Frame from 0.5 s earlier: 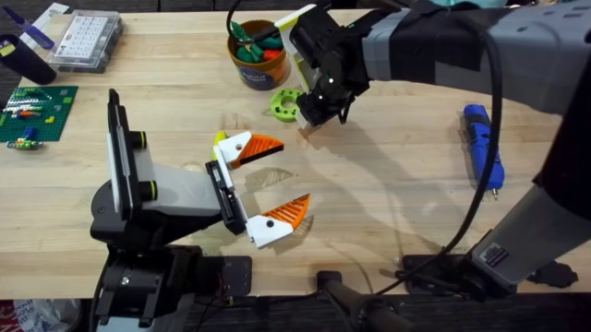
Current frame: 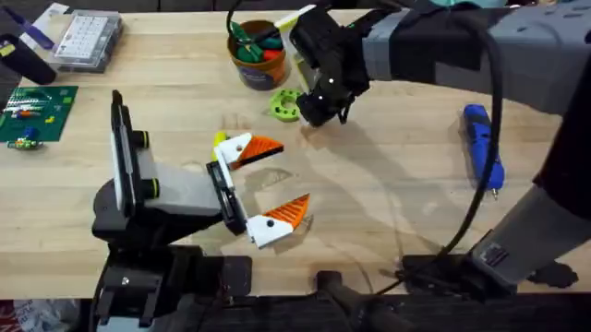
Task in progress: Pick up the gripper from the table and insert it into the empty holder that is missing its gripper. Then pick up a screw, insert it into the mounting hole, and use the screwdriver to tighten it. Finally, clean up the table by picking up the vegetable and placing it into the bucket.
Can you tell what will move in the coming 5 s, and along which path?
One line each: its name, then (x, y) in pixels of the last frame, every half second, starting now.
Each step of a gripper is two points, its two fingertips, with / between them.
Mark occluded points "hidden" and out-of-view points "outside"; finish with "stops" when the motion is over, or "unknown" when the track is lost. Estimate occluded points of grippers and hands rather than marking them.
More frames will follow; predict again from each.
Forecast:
robot's right gripper: (312, 120)/(312, 120) (303, 117)/(338, 95) (325, 116)/(365, 90) (315, 119)/(353, 97) (294, 123)/(325, 102) (272, 110)/(301, 86) (272, 116)/(292, 99) (272, 108)/(284, 98) (271, 114)/(284, 103) (268, 117)/(280, 107) (269, 117)/(278, 109)

